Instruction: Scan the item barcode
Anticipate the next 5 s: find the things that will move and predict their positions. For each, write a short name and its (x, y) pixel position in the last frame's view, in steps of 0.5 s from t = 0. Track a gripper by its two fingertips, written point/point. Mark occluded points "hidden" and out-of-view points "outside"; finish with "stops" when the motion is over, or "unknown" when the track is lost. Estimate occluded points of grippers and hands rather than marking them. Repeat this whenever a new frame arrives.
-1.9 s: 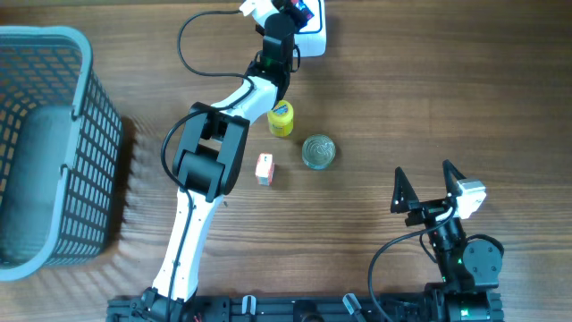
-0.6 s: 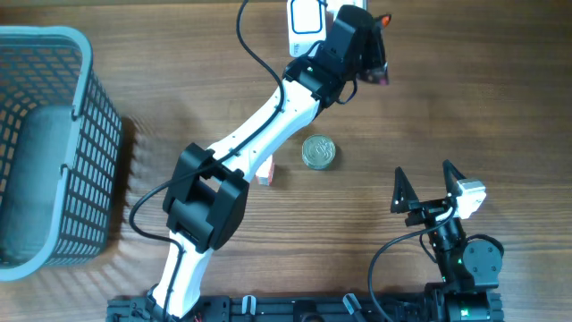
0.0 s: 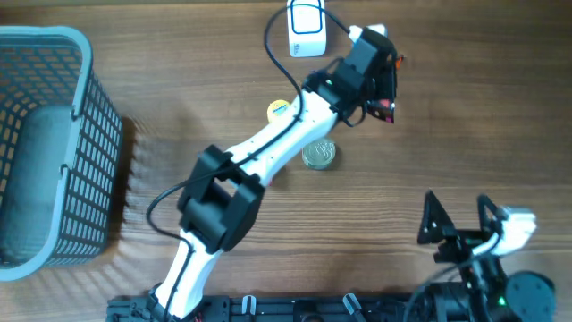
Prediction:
black and red snack packet: (385, 92) (388, 135) (389, 143) (389, 143) (389, 143) (389, 143) (390, 145) (407, 146) (506, 126) (569, 153) (559, 159)
robot's left gripper: (390, 78)/(391, 78) (395, 124)/(395, 124) (376, 117)/(417, 122) outside outside (169, 2)/outside (170, 6)/outside (170, 8)/outside (203, 13)/(259, 3) (239, 18)/(296, 14) (239, 18)/(296, 13)
robot's right gripper: (430, 193)/(479, 196) (437, 194)/(481, 204) (439, 195)/(479, 209) (399, 155)/(440, 179) (378, 126)/(416, 145) (380, 131)/(410, 146) (396, 136)/(405, 140) (407, 140)/(409, 141) (515, 111)/(517, 113) outside outside

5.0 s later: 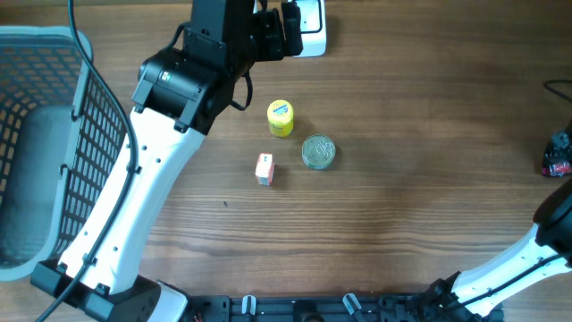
tin can with green label: (318, 152) (318, 152) (318, 152) (318, 152) (318, 152) (318, 152) (317, 154) (311, 163) (307, 167) (303, 165) (306, 151)
robot's left gripper: (239, 18)/(296, 13) (229, 10)/(287, 3) (119, 31)/(181, 10) (91, 47)/(150, 16) (92, 49)/(150, 18) (92, 50)/(150, 19) (92, 52)/(150, 21) (92, 54)/(150, 24) (93, 58)/(151, 26) stops
robot's right gripper: outside outside (416, 79)/(458, 100) (336, 117)/(367, 152) (317, 138)/(336, 175) (320, 134)/(333, 173) (310, 142)/(320, 177) (307, 154)/(325, 177) (291, 157)/(310, 181) (290, 156)/(306, 184) (286, 145)/(300, 173)

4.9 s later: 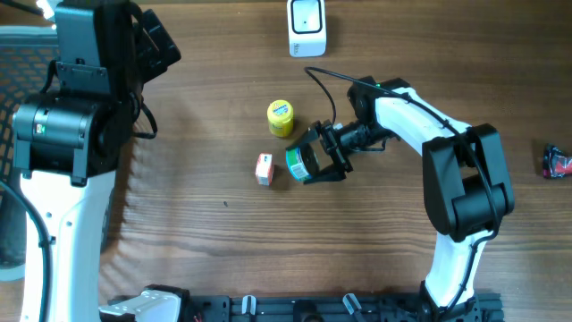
tin can with green label: (301, 163) (326, 104) (343, 60) (341, 31) (327, 5) (309, 5) (301, 5) (300, 7) (299, 8) (302, 8) (305, 8)
robot's left gripper: (93, 59)/(151, 27) (94, 67)/(152, 37) (94, 67)/(152, 37) (100, 65)/(155, 37) (93, 65)/(149, 37) (90, 65)/(146, 37) (90, 67)/(146, 39) (90, 70)/(146, 42) (90, 71)/(147, 43) (90, 74)/(147, 47) (90, 76)/(147, 50)
robot's right gripper: (289, 152)/(304, 181) (321, 102)/(327, 129) (340, 53)/(353, 67) (319, 37)/(345, 39) (319, 10)/(348, 7) (294, 5)/outside (290, 10)/(318, 4) (290, 14)/(317, 5) (289, 14)/(317, 4) (296, 11)/(325, 4) (300, 12)/(328, 9)

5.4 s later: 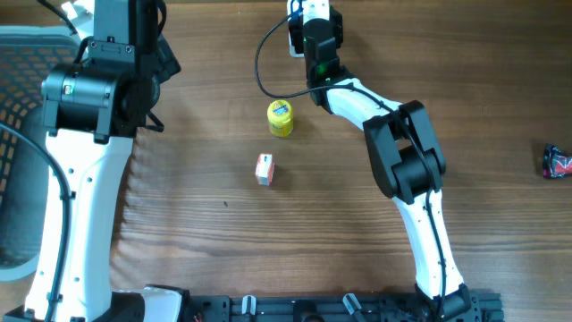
tin can with green label: (305, 8) (306, 10) (306, 12) (305, 16) (306, 24) (307, 34) (307, 39) (303, 26) (299, 13) (299, 8) hidden
robot's left gripper: (90, 77)/(147, 51) (98, 85)/(153, 60) (105, 89)/(158, 64) (100, 89)/(153, 64) stops
robot's right gripper: (300, 12)/(329, 8) (303, 19)/(331, 13) (297, 18)/(326, 11) (294, 19)/(323, 13) (297, 29)/(327, 21) (295, 41)/(324, 33) (294, 52)/(323, 46) (286, 2)/outside (286, 12)/(314, 3) stops

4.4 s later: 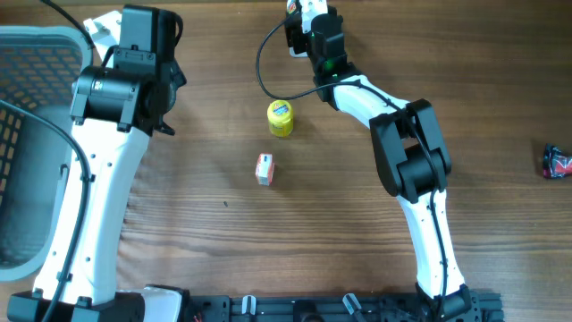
tin can with green label: (299, 8) hidden hidden hidden hidden (553, 130) (562, 140) stops
robot's left gripper: (99, 91)/(152, 66) (99, 91)/(152, 67) (99, 91)/(152, 67) (146, 77)/(200, 58) (235, 88)/(285, 85) (243, 91)/(293, 89) (178, 69)/(238, 56) (27, 178)/(88, 134) (36, 191)/(94, 145) (41, 197)/(98, 151) (41, 198)/(98, 153)
robot's right gripper: (289, 13)/(317, 4) (290, 15)/(318, 6) (302, 5)/outside (435, 24)/(471, 29) (552, 86)/outside (552, 123)/outside (479, 44)/(523, 66) (310, 101)/(352, 83) (280, 133)/(307, 102) (272, 136)/(291, 99) (270, 135)/(282, 97)

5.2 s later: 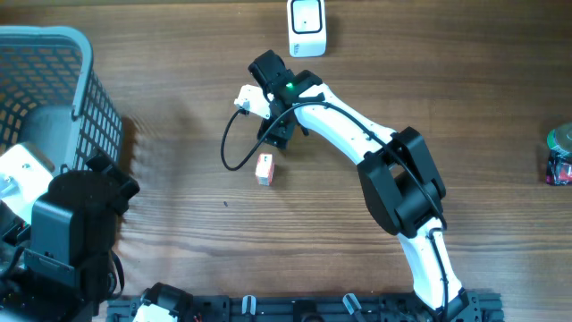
small yellow bottle: hidden (281, 119) (288, 131) (331, 117) (325, 113) (320, 108) (325, 78) (333, 26) (327, 18) (320, 11) (315, 4)
robot's left gripper: (41, 199)/(98, 154) (45, 204)/(102, 160) (63, 210)/(115, 166) (68, 209)/(119, 164) (82, 205)/(131, 163) (82, 206)/(131, 163) (82, 206)/(131, 163) (82, 206)/(131, 163) (89, 195)/(138, 155) (87, 186)/(137, 147) (88, 184)/(137, 145)
robot's right gripper: (271, 137)/(282, 103) (274, 123)/(287, 105) (278, 131)/(299, 123) (315, 110)/(334, 126) (309, 103)/(323, 123) (309, 99)/(322, 118) (313, 67)/(329, 78) (323, 17)/(341, 22) (302, 0)/(322, 1) outside (303, 7)/(323, 5)

